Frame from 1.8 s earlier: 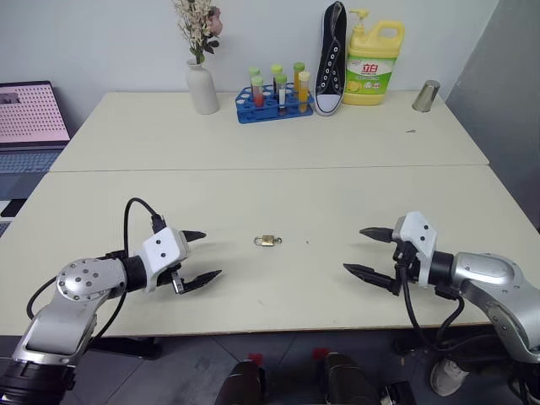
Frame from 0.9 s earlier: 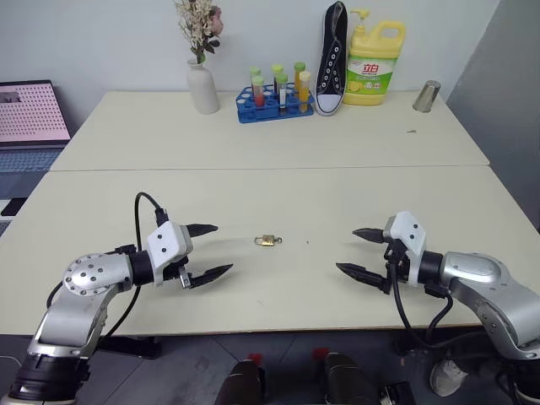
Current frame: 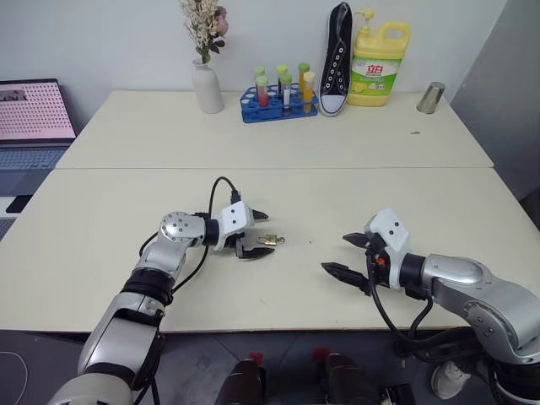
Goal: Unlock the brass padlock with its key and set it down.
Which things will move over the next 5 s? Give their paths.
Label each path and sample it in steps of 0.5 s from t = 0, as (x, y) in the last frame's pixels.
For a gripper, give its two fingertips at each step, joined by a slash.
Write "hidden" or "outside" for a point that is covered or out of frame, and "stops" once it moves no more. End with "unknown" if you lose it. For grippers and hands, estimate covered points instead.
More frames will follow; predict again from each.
brass padlock: (268, 240) (267, 240) (284, 243) (292, 242) (292, 241) (293, 241) (294, 241) (294, 240) stops
small metal key: (281, 240) (280, 239) (298, 242) (306, 241) stops
left gripper: (269, 217)/(275, 250) (273, 235)/(274, 246) (291, 235)/(289, 249) (298, 233)/(296, 248) (299, 232)/(297, 247) (300, 234)/(299, 247) (300, 233)/(299, 247) (300, 231)/(298, 246) stops
right gripper: (342, 237)/(321, 263) (343, 235)/(322, 261) (340, 229)/(320, 258) (328, 227)/(310, 255) (315, 227)/(299, 251) (310, 233)/(302, 246) (306, 236)/(304, 241) (308, 233)/(300, 245) (306, 234)/(303, 239) stops

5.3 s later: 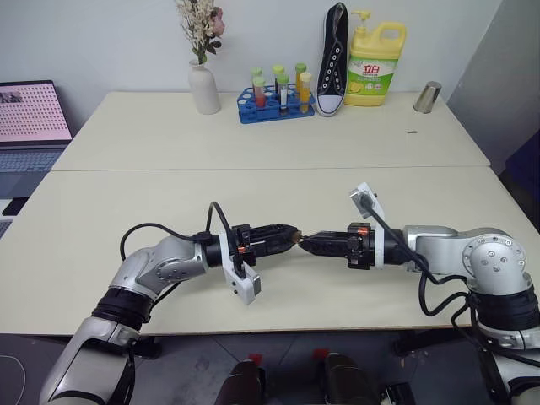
brass padlock: (291, 237) (291, 236) (291, 235) (291, 235) (291, 236) (293, 237) (295, 239) (296, 239) (298, 240) (303, 243) (303, 246)
left gripper: (298, 230)/(295, 242) (297, 228)/(294, 241) (297, 228)/(294, 241) (293, 229)/(293, 249) (288, 232)/(290, 258) (289, 235)/(290, 251) (289, 239)/(289, 245) (292, 240)/(292, 244) (286, 245)/(287, 252) (262, 266)/(264, 286) (259, 254)/(264, 298)
right gripper: (304, 237)/(298, 244) (308, 227)/(296, 248) (295, 228)/(287, 243) (292, 232)/(287, 237) (293, 233)/(288, 239) (296, 234)/(292, 241) (300, 235)/(296, 244) (300, 237)/(297, 245) (302, 239)/(299, 247) (308, 243)/(304, 250) (309, 245)/(304, 253)

